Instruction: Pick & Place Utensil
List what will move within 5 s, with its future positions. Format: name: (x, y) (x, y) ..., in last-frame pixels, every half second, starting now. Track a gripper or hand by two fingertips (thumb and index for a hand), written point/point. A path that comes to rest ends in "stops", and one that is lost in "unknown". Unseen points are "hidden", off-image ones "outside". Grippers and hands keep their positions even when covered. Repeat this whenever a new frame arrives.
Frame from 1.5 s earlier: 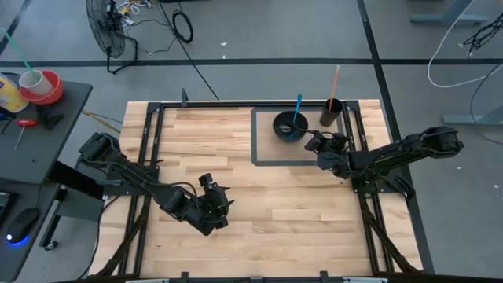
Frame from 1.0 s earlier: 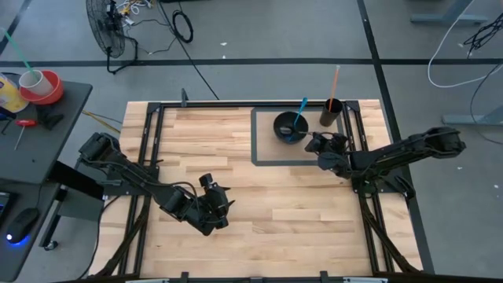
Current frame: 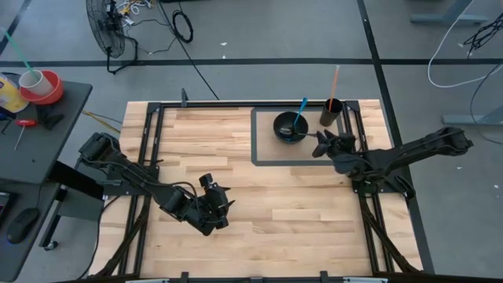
robot's right gripper: (317, 131)/(324, 130) (293, 140)/(298, 135) (264, 141)/(269, 134) (270, 129)/(275, 124) (272, 133)/(278, 127) (273, 132)/(279, 129) (277, 133)/(283, 130) (278, 136)/(282, 133) (279, 136)/(281, 135) stops

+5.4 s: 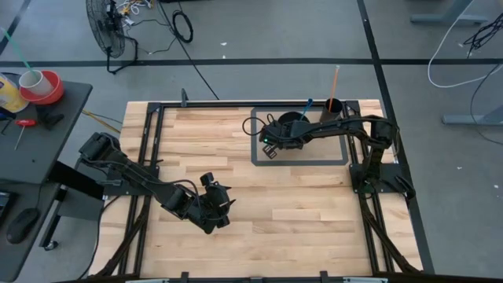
robot's left gripper: (231, 188)/(235, 199) (231, 188)/(235, 199) (231, 188)/(235, 199) (231, 188)/(235, 199) (231, 188)/(235, 199) (231, 189)/(235, 200) (231, 189)/(235, 200) (235, 191)/(240, 202) (226, 177)/(229, 185) (202, 168)/(202, 175) (195, 163)/(195, 168)
robot's right gripper: (280, 138)/(280, 138) (282, 138)/(282, 138) (283, 139)/(283, 138) (282, 139)/(284, 137) (283, 135)/(288, 131) (279, 134)/(286, 127) (275, 152)/(282, 143) (285, 182)/(286, 171) (312, 186)/(309, 174) (315, 166)/(315, 159) (316, 166)/(315, 163)

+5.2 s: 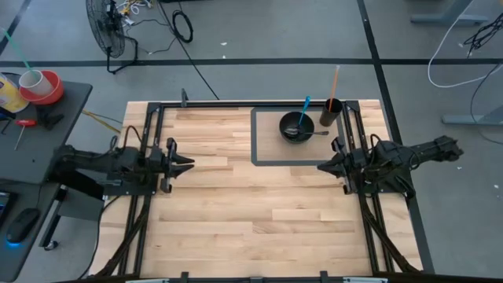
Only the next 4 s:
human hand: outside outside outside outside outside outside (28, 243)/(3, 234) (33, 231)/(15, 219) (35, 229)/(19, 215)

